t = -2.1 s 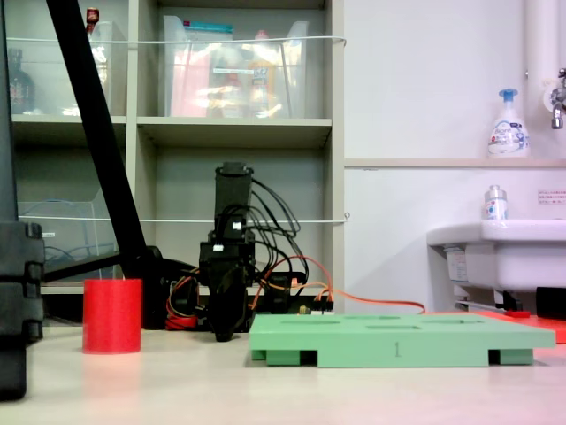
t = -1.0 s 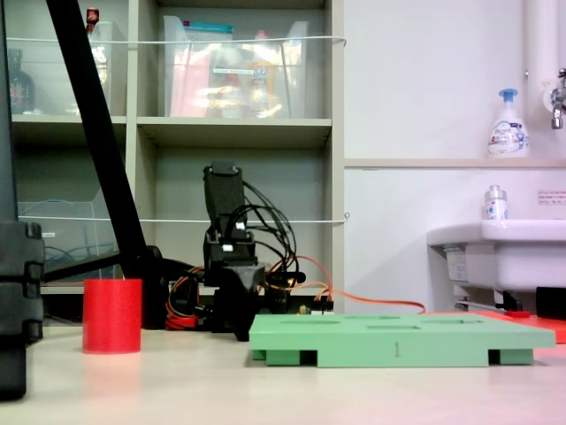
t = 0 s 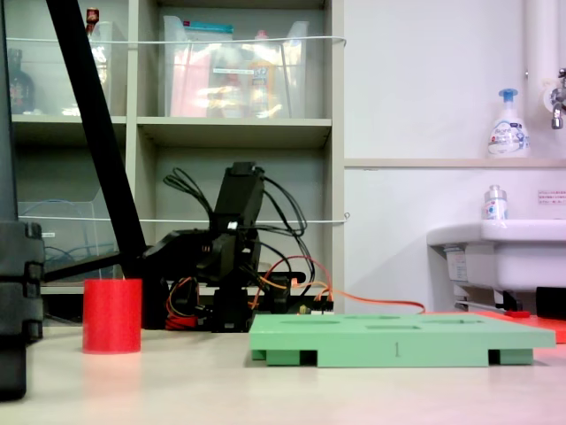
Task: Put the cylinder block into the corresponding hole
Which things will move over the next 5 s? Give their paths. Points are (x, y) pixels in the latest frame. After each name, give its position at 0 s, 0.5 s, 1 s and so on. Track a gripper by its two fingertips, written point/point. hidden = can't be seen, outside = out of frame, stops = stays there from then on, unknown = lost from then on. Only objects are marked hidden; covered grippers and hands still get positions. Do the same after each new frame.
red cylinder block: (112, 316) (112, 316) (111, 317) (109, 317) (118, 319) (101, 323) (101, 323) (100, 323) (111, 324) (134, 302) (199, 226)
black robot gripper: (149, 259)/(143, 254) (147, 286)/(117, 278) (144, 302)/(104, 294) (141, 319)/(92, 310) (149, 313)/(96, 308) (149, 309)/(88, 301) (134, 313)/(55, 306) (129, 319)/(46, 312) (137, 318)/(70, 314) (161, 296)/(94, 295) (229, 219)/(162, 220)

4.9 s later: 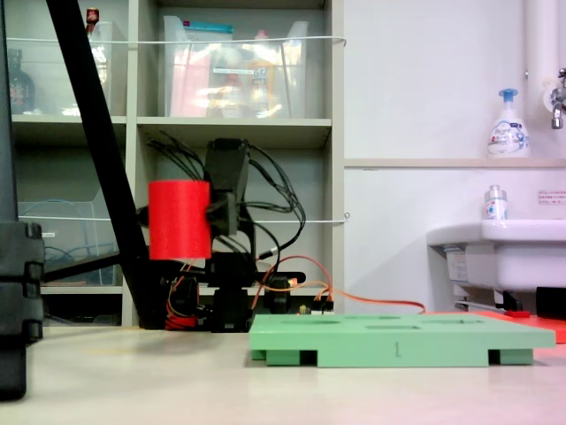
red cylinder block: (180, 220) (278, 251) (295, 267) (312, 282) (314, 293) (311, 303) (308, 312) stops
black robot gripper: (209, 212)/(141, 216) (312, 243)/(242, 237) (329, 259)/(260, 255) (347, 275)/(278, 273) (320, 255)/(263, 255) (282, 226)/(240, 227) (245, 197)/(217, 200) (230, 241)/(213, 241) (221, 303)/(214, 300) (216, 341)/(215, 335) (216, 341)/(215, 335)

